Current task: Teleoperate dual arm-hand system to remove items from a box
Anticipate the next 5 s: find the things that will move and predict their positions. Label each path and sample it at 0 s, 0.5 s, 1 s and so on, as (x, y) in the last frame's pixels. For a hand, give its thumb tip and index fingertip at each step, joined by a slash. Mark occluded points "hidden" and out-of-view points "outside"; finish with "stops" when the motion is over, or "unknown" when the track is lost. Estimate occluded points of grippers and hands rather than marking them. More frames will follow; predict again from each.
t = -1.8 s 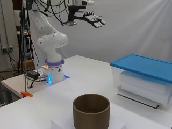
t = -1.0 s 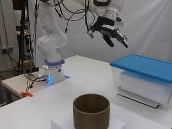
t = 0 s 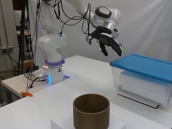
blue plastic lid: (151, 67) (151, 67) (151, 67) (151, 67) (151, 67) (151, 66) (151, 63) (155, 63) (161, 66) stops
five-fingered robot hand: (107, 55)/(121, 54) (116, 58)/(128, 57) (118, 57)/(131, 56) (115, 59)/(129, 57) (114, 61)/(129, 59) (116, 58)/(130, 56) (117, 54)/(130, 51) (121, 42)/(129, 39) (124, 32)/(128, 29) (119, 43)/(129, 41) (119, 53)/(131, 51)

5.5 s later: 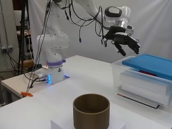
blue plastic lid: (161, 66) (161, 67) (162, 66) (163, 65) (163, 64) (163, 61) (162, 55) (123, 32) (84, 42) (76, 55) (70, 66)
five-fingered robot hand: (125, 55)/(139, 52) (126, 61)/(140, 59) (126, 61)/(141, 57) (126, 58)/(141, 52) (126, 60)/(141, 53) (131, 54)/(141, 48) (135, 45)/(137, 41) (107, 16)/(109, 12) (93, 18)/(105, 9) (106, 14)/(117, 6) (119, 17)/(130, 10)

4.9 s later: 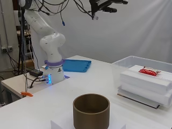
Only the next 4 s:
red snack packet: (149, 71) (149, 71) (149, 71) (148, 71) (141, 66) (125, 48) (101, 37) (82, 57) (84, 74)
five-fingered robot hand: (116, 10)/(127, 3) (130, 41)/(141, 41) (141, 56)/(149, 55) (146, 68)/(157, 72) (139, 64)/(151, 68) (122, 44)/(132, 45) (99, 31)/(107, 31) (82, 51)/(88, 55) (85, 69)/(91, 74)

